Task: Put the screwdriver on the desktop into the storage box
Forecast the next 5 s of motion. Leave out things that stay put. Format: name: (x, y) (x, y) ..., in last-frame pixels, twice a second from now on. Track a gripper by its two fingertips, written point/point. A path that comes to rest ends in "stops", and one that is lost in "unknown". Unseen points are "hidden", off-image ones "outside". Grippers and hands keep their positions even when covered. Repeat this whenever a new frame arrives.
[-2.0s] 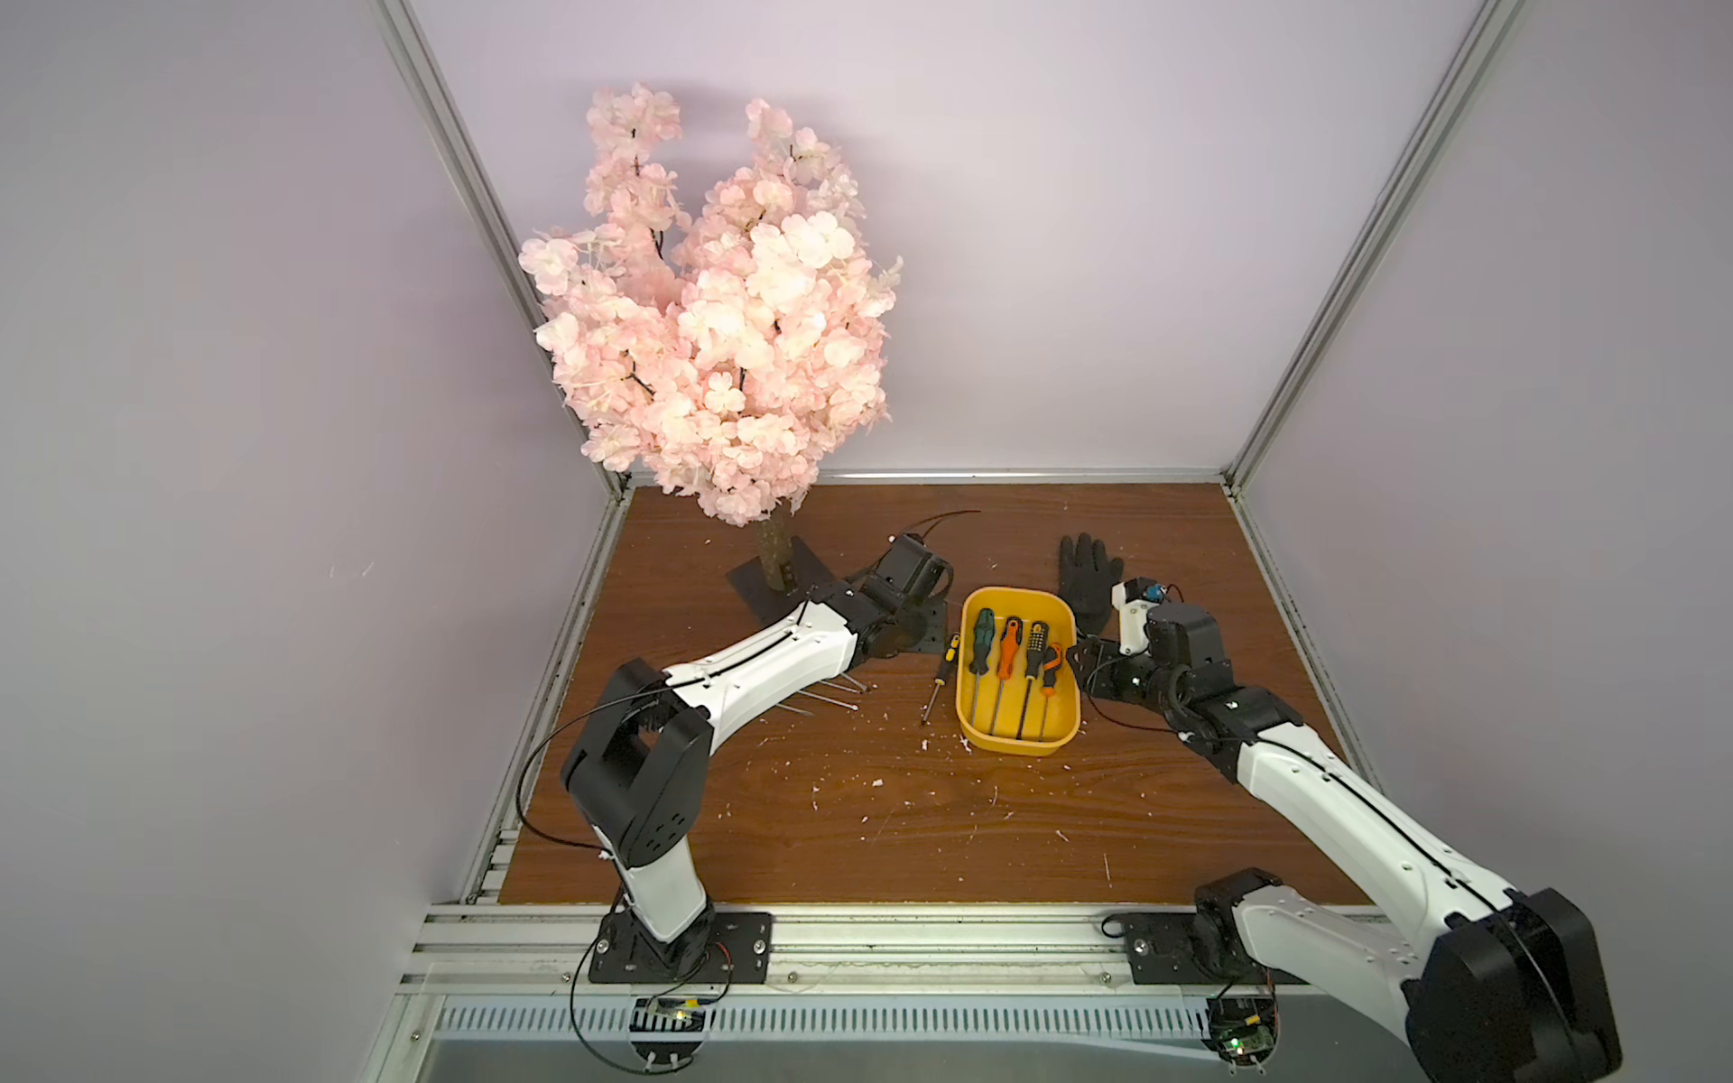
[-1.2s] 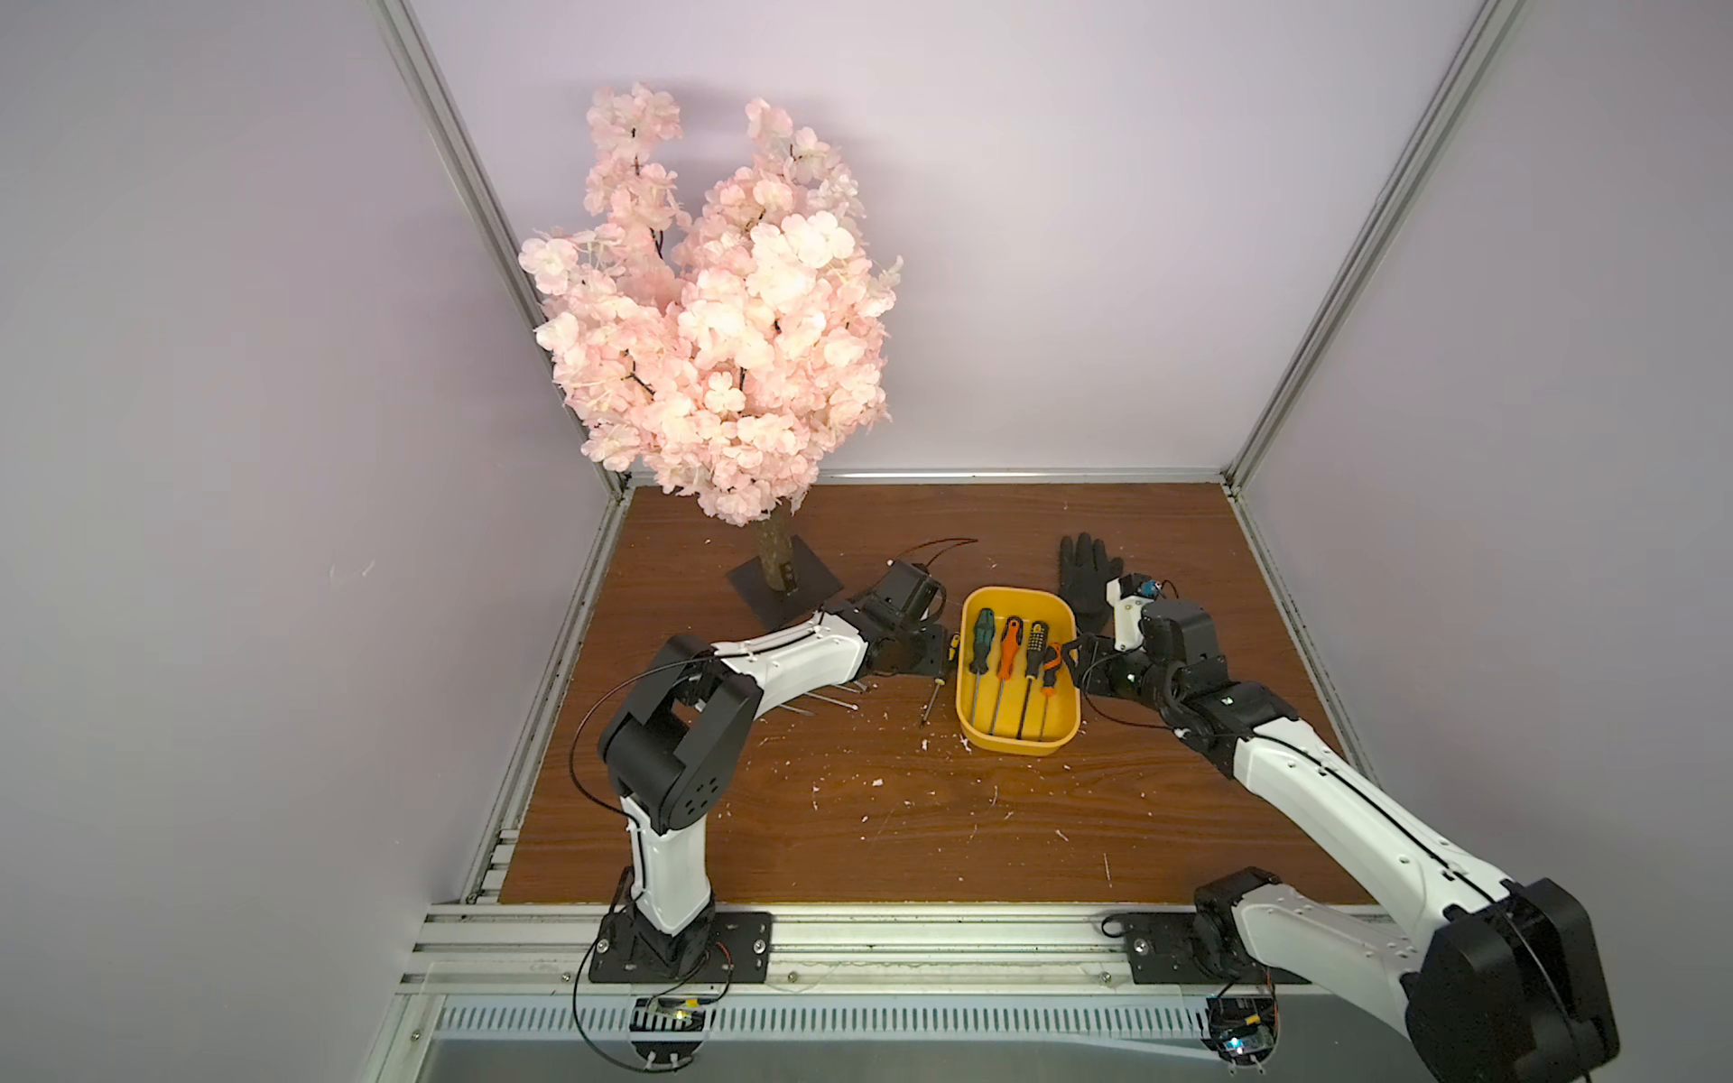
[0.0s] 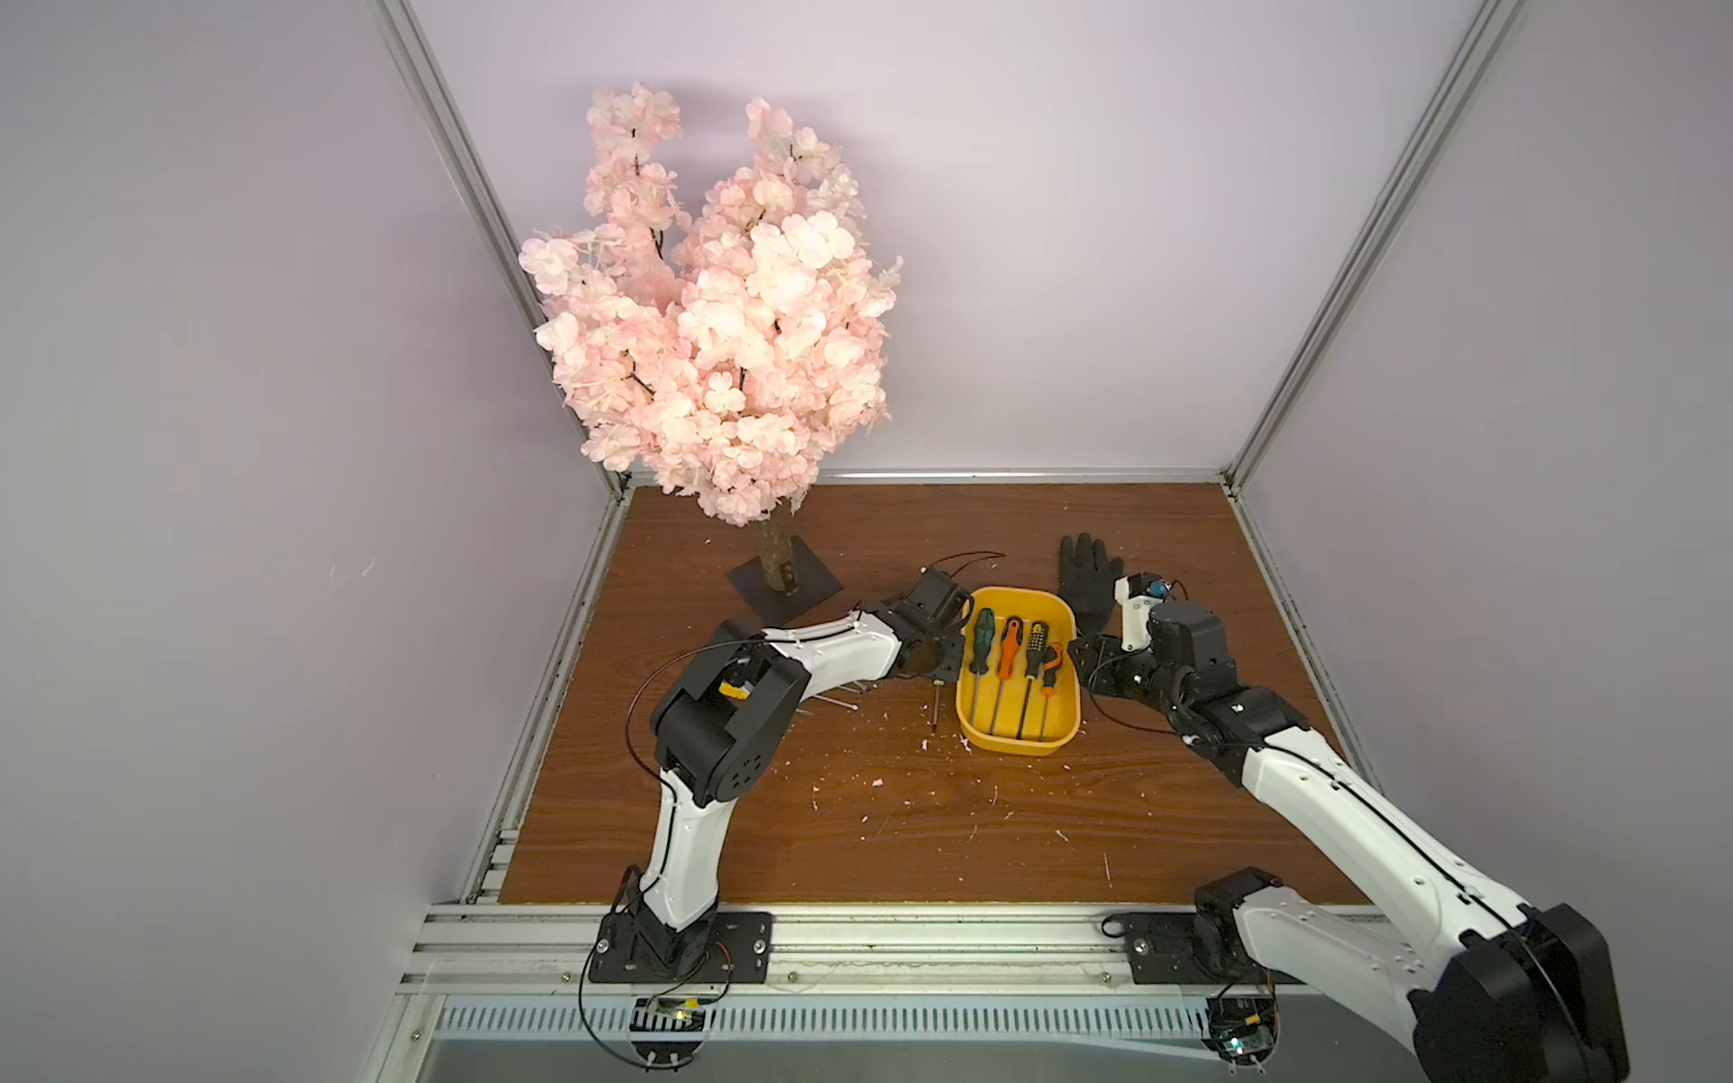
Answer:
black and yellow screwdriver: (940, 682) (928, 676) (927, 660) (960, 635) (999, 644) (1013, 662) (1014, 670) stops
robot's left gripper: (935, 657)/(951, 659) (927, 659)/(937, 660) (932, 640)/(942, 640) (967, 600)/(977, 600) (1009, 617)/(1019, 618) (1022, 636)/(1032, 637) (1020, 650)/(1029, 650) (1016, 650)/(1033, 652) (1013, 643)/(1031, 645) (999, 640)/(1019, 642) (958, 639)/(980, 639)

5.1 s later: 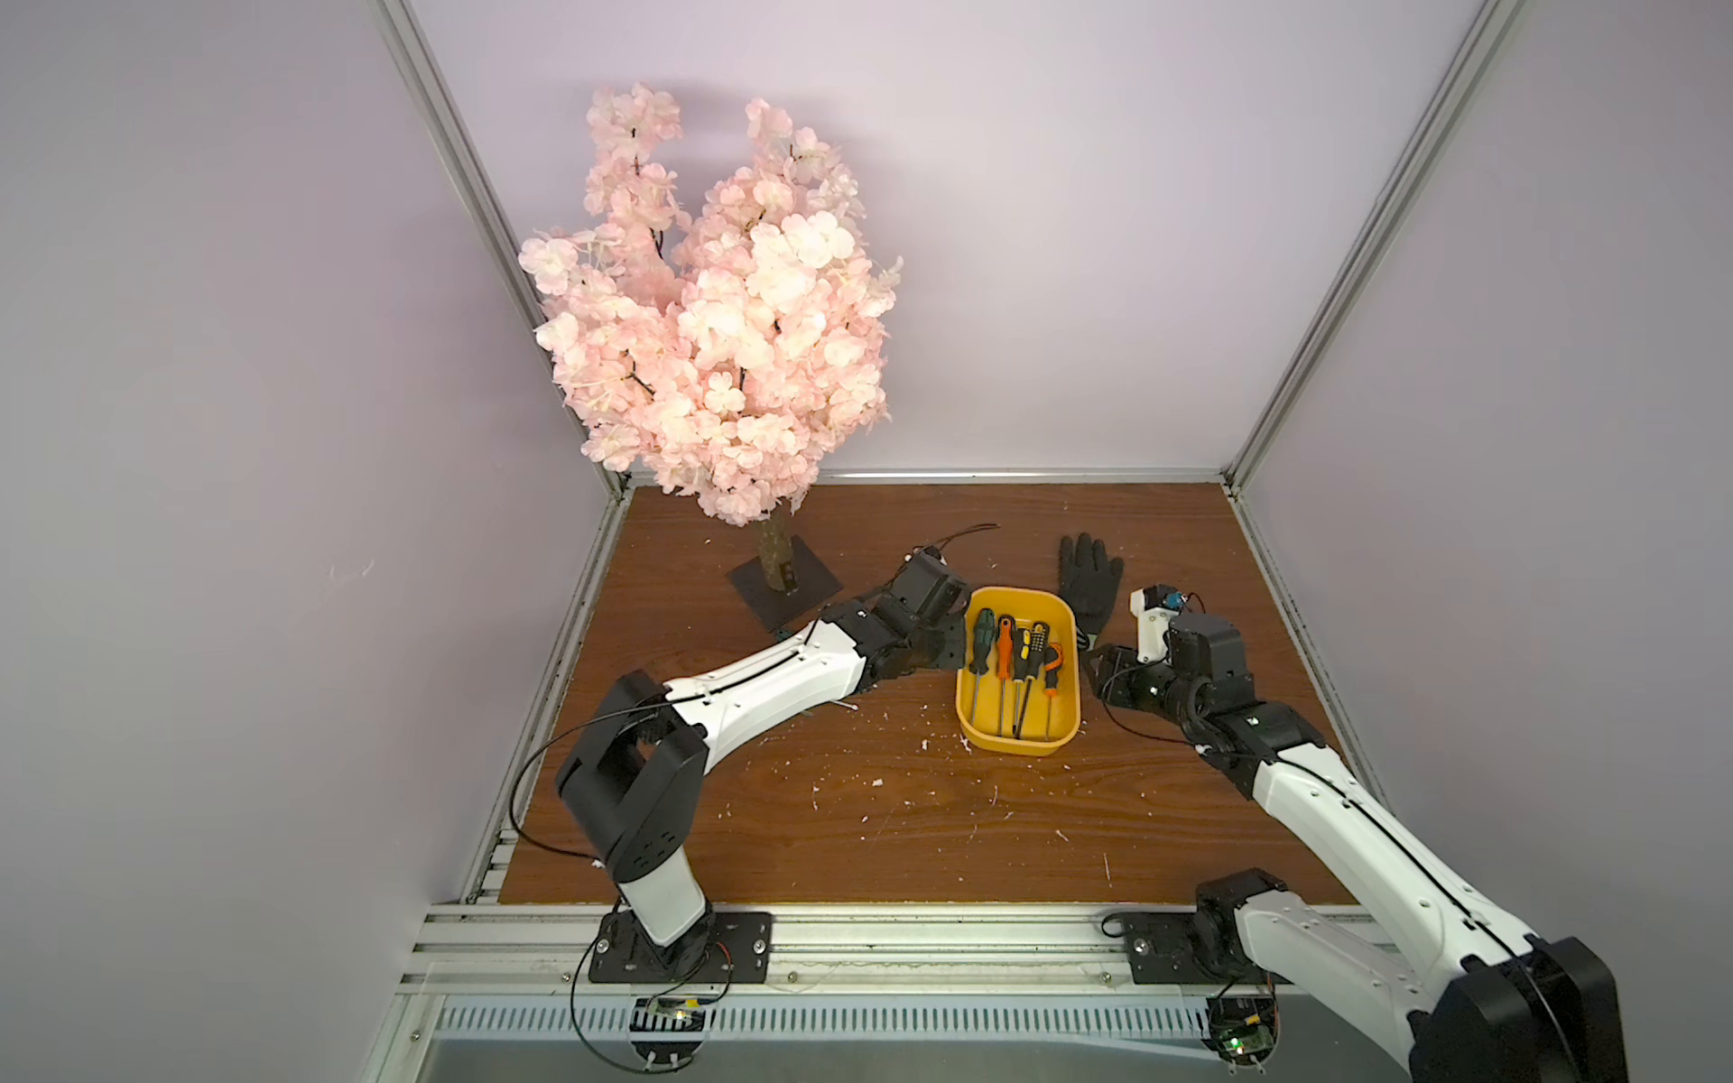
green-handled screwdriver: hidden hidden hidden hidden hidden hidden hidden hidden (934, 598) (956, 602) (988, 605)
robot's left gripper: (939, 638)/(962, 638) (872, 656)/(894, 652) (837, 677)/(856, 669) (843, 680)/(858, 673) (849, 674)/(864, 667) (851, 679)/(865, 671) (861, 672)/(865, 669) (872, 671)/(873, 670) (909, 650)/(909, 650) (956, 656)/(957, 657) (979, 663)/(979, 663)
robot's right gripper: (1083, 656)/(1108, 661) (1054, 642)/(1078, 646) (1050, 642)/(1074, 645) (1058, 642)/(1082, 645) (1059, 644)/(1084, 647) (1059, 644)/(1084, 647) (1062, 651)/(1087, 655) (1064, 649)/(1089, 652) (1038, 632)/(1061, 634) (992, 611)/(1012, 611) (985, 596)/(1004, 594)

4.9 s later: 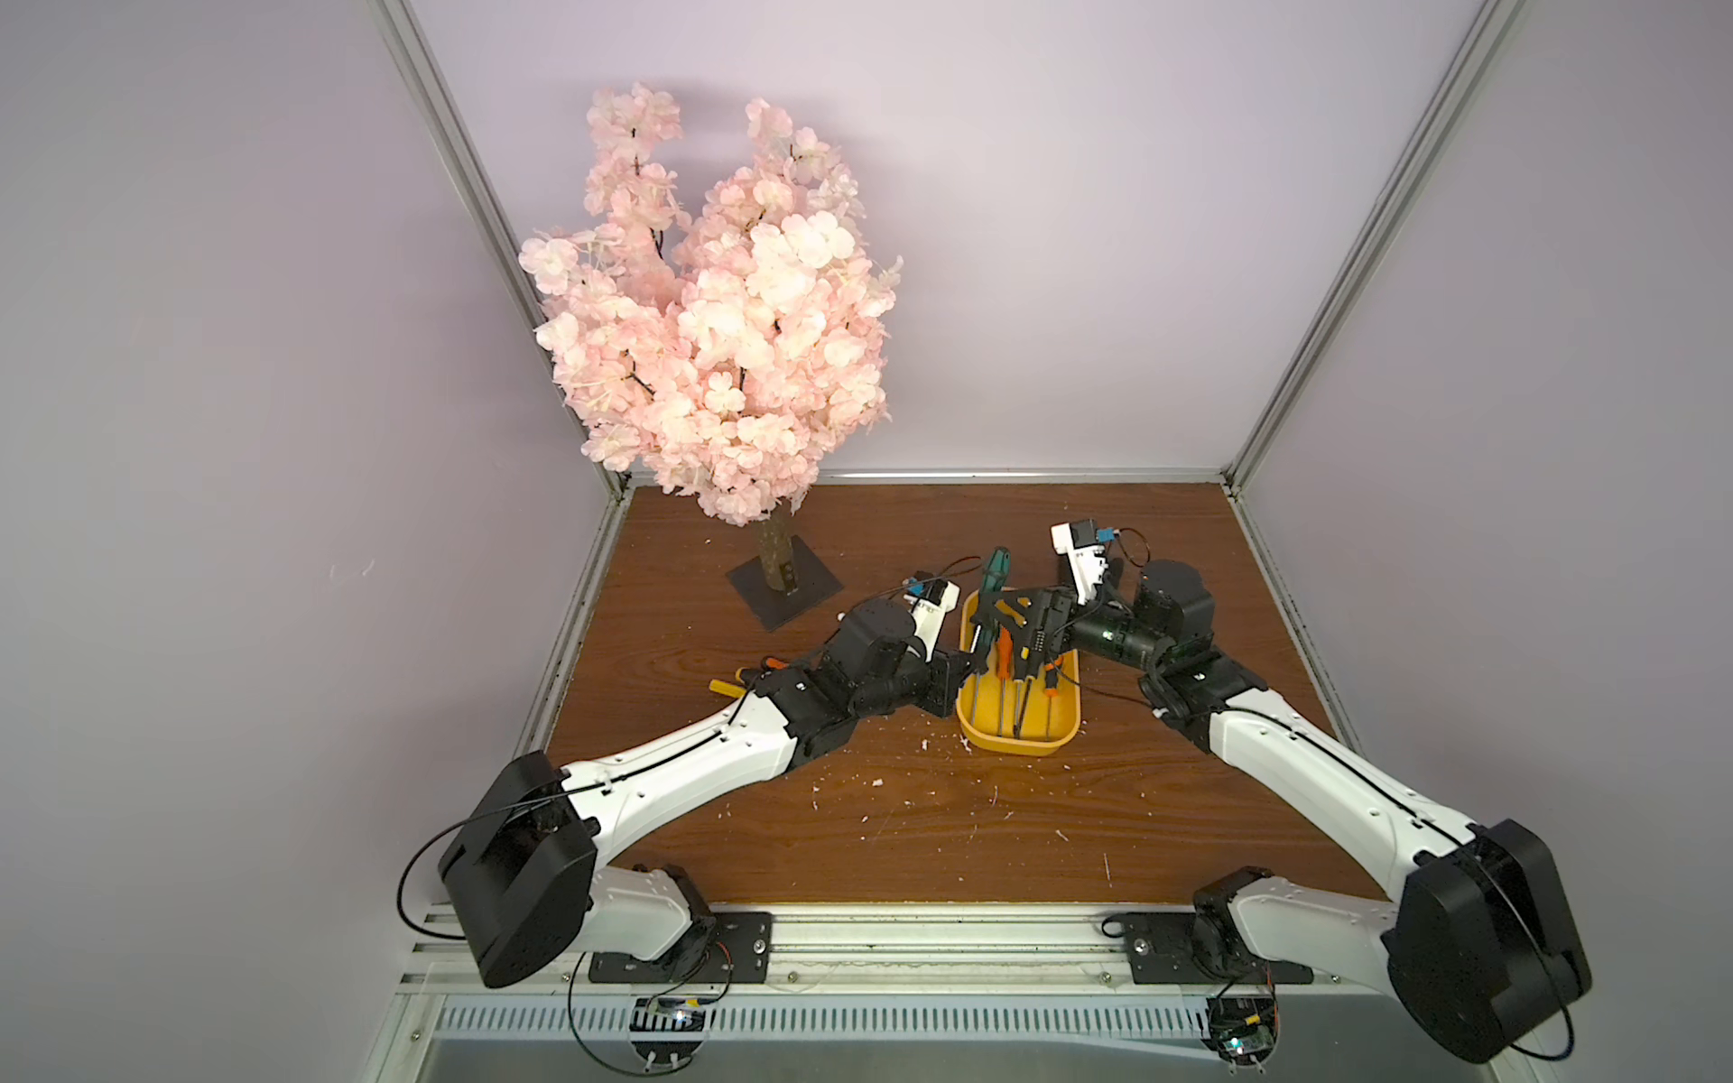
green-handled screwdriver: (986, 606) (996, 601) (994, 604) (1009, 631) (1013, 655) (1005, 663) stops
robot's left gripper: (976, 662)/(977, 663) (986, 662)/(987, 662) (980, 653)/(997, 660) (942, 639)/(982, 652) (909, 653)/(951, 660) (876, 661)/(918, 660) (868, 665)/(909, 662) (843, 679)/(876, 671) (811, 689)/(836, 673) stops
robot's right gripper: (984, 599)/(1005, 597) (986, 594)/(998, 593) (990, 596)/(994, 596) (1009, 611)/(1018, 612) (1009, 637)/(1019, 639) (997, 643)/(1007, 646) (995, 640)/(1012, 645) (1006, 614)/(1025, 617) (1025, 624)/(1045, 625) (1034, 638)/(1055, 640) (1042, 633)/(1066, 635)

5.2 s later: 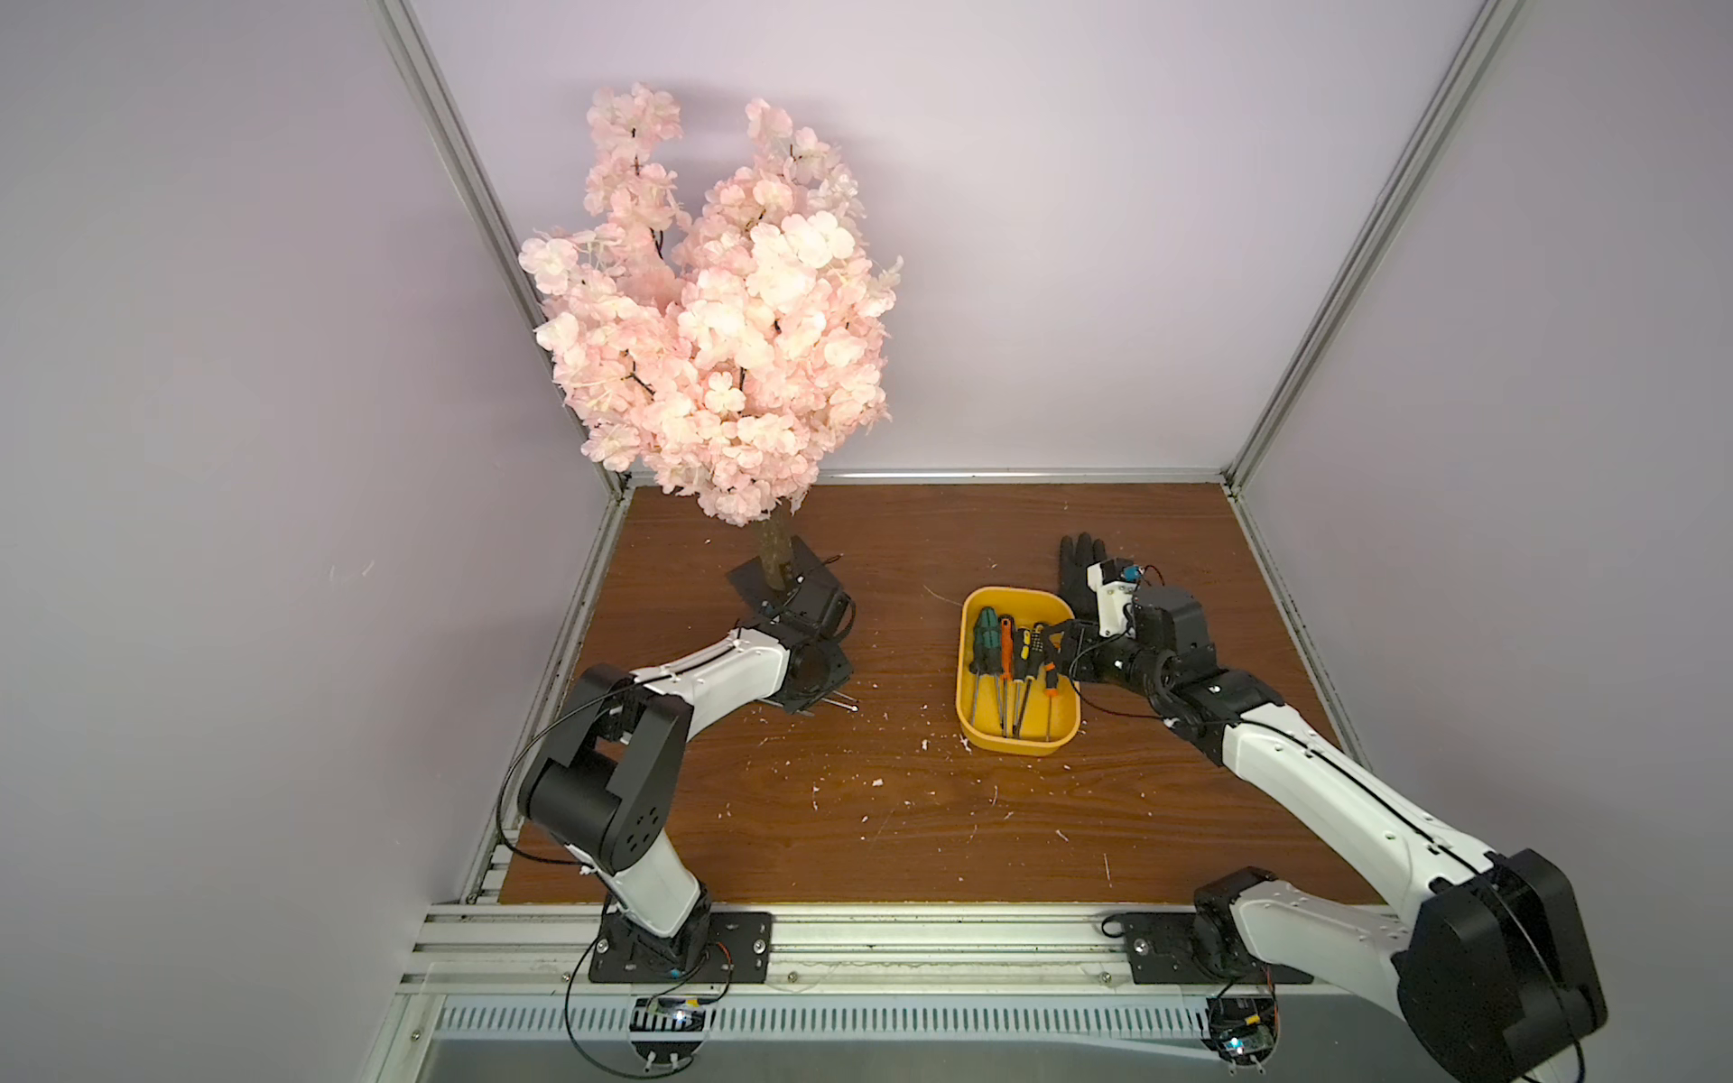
orange and black screwdriver: hidden hidden (818, 674) hidden hidden hidden hidden (991, 620) (1003, 629) (1015, 639) (1022, 655)
robot's left gripper: (815, 688)/(833, 675) (818, 687)/(835, 675) (829, 680)/(837, 674) (836, 674)/(843, 669) (842, 669)/(842, 669) (878, 638)/(878, 638) (938, 636)/(938, 636) (992, 651)/(992, 651) (998, 655)/(1002, 656) (947, 661)/(975, 664) (900, 666)/(930, 665)
robot's right gripper: (1043, 633)/(1067, 635) (1046, 631)/(1071, 634) (1049, 629)/(1074, 633) (1054, 626)/(1081, 630) (1059, 629)/(1086, 634) (1060, 628)/(1088, 633) (1022, 622)/(1047, 627) (994, 607)/(1015, 610) (996, 603)/(1003, 605) (1009, 615)/(1019, 617) (1016, 631)/(1027, 634)

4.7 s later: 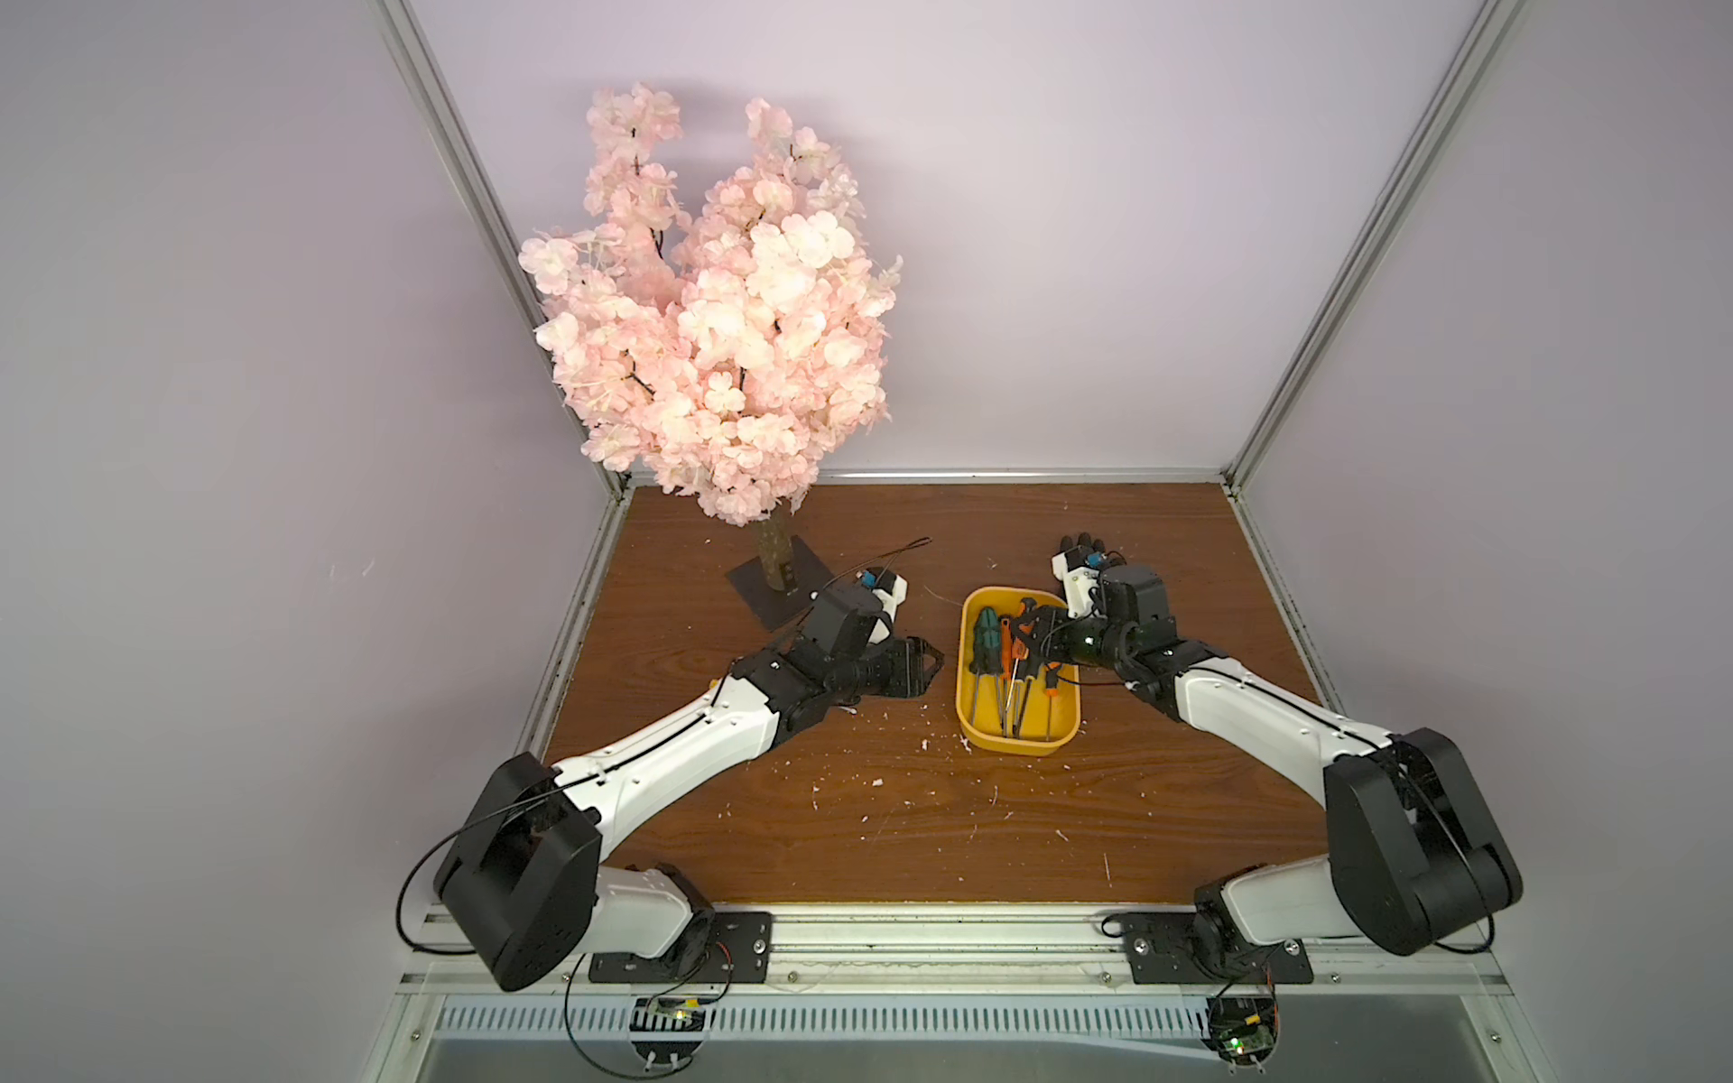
robot's left gripper: (916, 661)/(945, 661) (897, 668)/(927, 665) (892, 667)/(921, 664) (867, 669)/(896, 662) (783, 704)/(809, 683) (774, 698)/(796, 676) (774, 700)/(795, 679) (782, 697)/(797, 683) (787, 694)/(794, 687) (792, 689)/(799, 683) (837, 678)/(845, 674)
robot's right gripper: (1013, 623)/(1024, 626) (1016, 638)/(1027, 640) (1013, 628)/(1036, 632) (1023, 628)/(1047, 632) (1032, 623)/(1055, 626) (1035, 630)/(1060, 633) (1043, 627)/(1068, 631) (1049, 633)/(1074, 637) (1049, 637)/(1074, 642) (1048, 637)/(1073, 641) (992, 623)/(1016, 624)

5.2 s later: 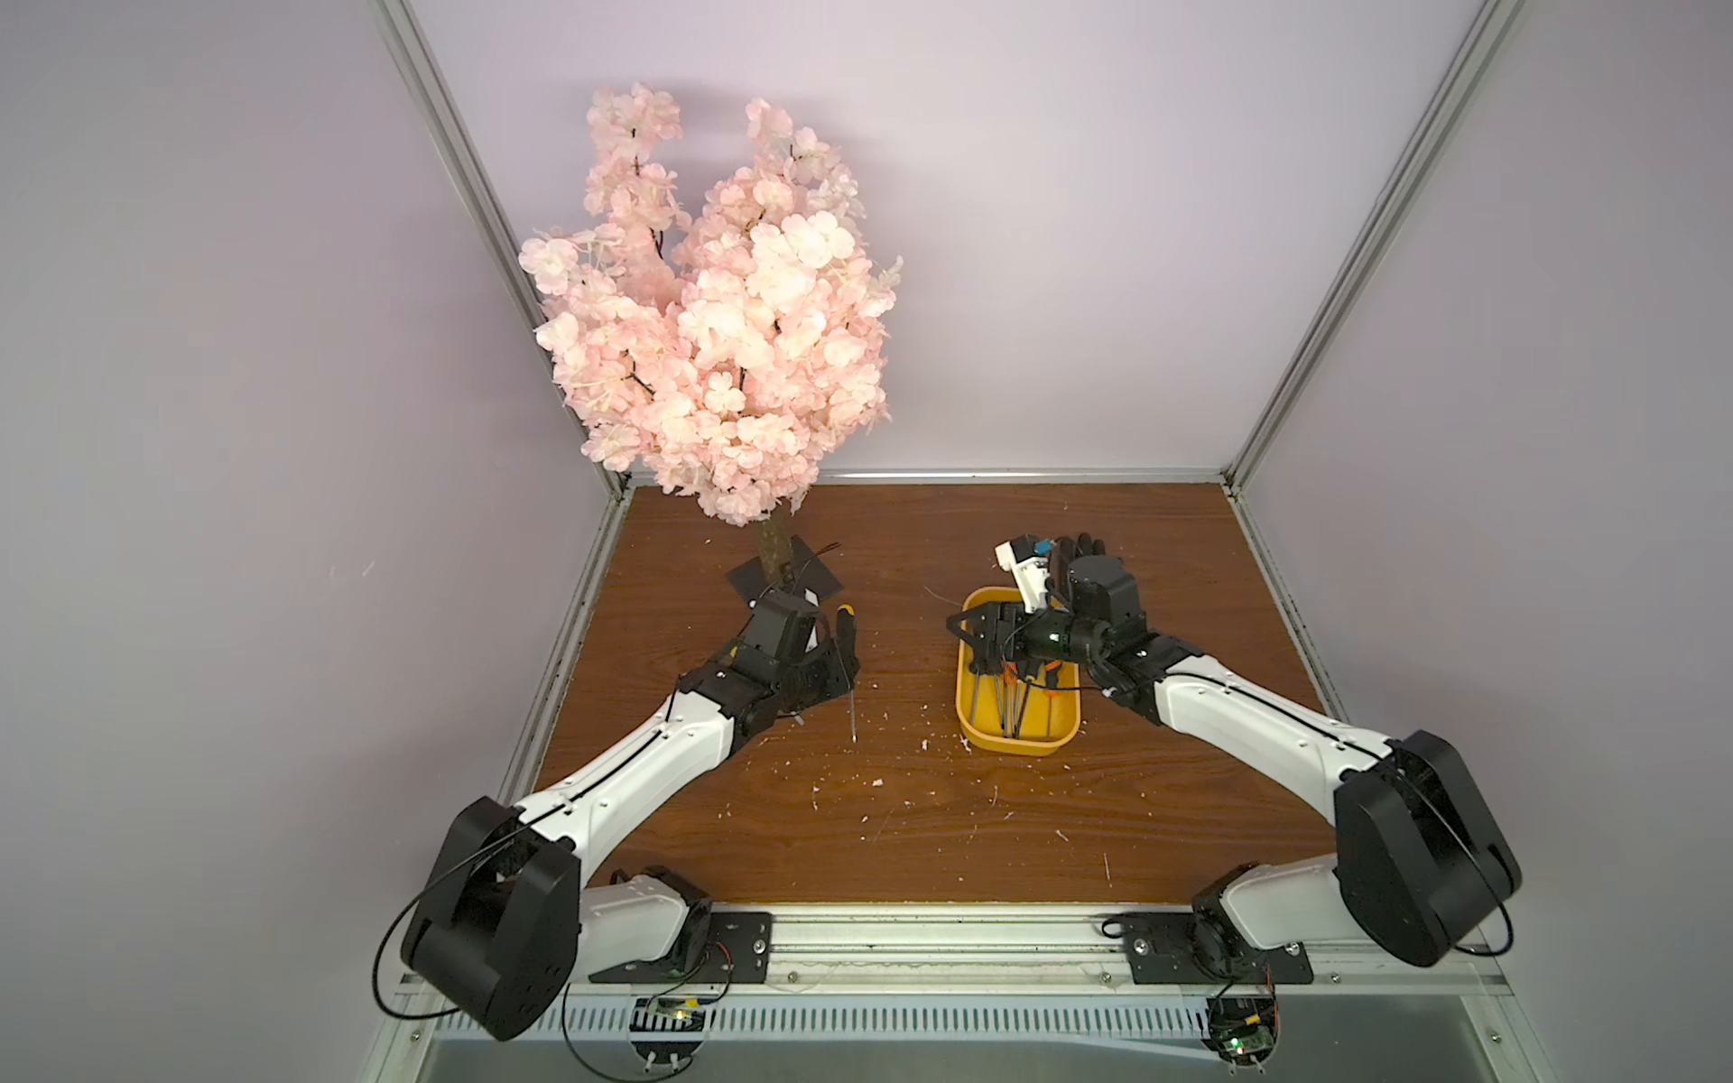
black screwdriver with yellow cap: (848, 671) (888, 653) (910, 653) (928, 647) (1015, 631) (1043, 667) stops
robot's left gripper: (851, 669)/(858, 666) (889, 649)/(896, 648) (910, 649)/(917, 648) (903, 652)/(925, 651) (887, 651)/(913, 649) (876, 658)/(903, 654) (869, 660)/(897, 654) (859, 662)/(887, 653) (800, 687)/(829, 669) (756, 679)/(779, 661) (750, 681)/(771, 664)
robot's right gripper: (951, 621)/(973, 620) (906, 620)/(921, 621) (896, 617)/(906, 619) (908, 610)/(913, 612) (1007, 597)/(1017, 599) (1032, 643)/(1045, 646) (1027, 641)/(1049, 645) (1036, 616)/(1060, 620) (1041, 606)/(1064, 609) (1043, 624)/(1067, 627) (1048, 622)/(1072, 624)

